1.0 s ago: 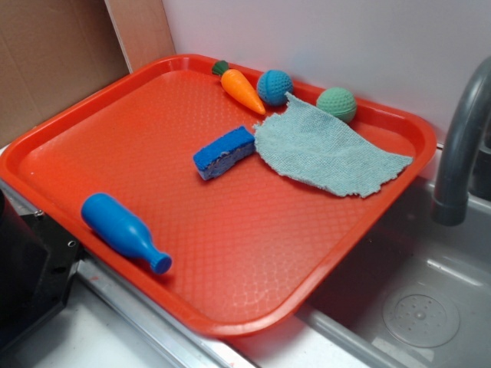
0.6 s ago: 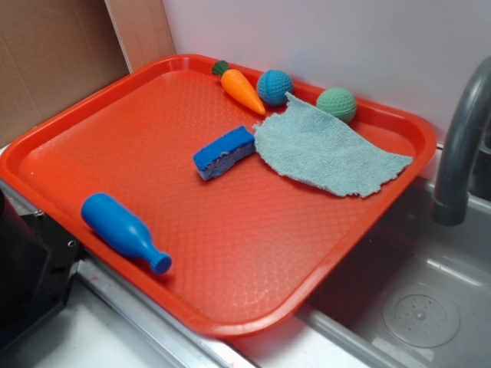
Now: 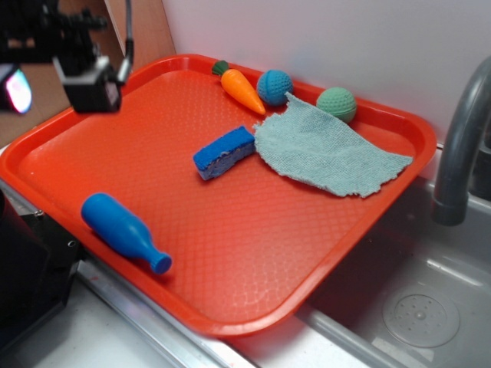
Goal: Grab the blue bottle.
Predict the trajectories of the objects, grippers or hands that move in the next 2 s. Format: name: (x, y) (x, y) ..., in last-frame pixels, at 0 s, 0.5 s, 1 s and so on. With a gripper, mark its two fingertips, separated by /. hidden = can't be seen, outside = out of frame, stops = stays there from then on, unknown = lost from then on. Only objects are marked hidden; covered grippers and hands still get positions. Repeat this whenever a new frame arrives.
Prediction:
blue plastic bottle: (122, 230) (123, 230) (127, 228) (134, 217) (110, 175)
robot's right gripper: (26, 109)/(96, 108) (71, 185)/(138, 166) (94, 220)/(157, 205) (127, 210)/(179, 210) (134, 147)/(164, 163)

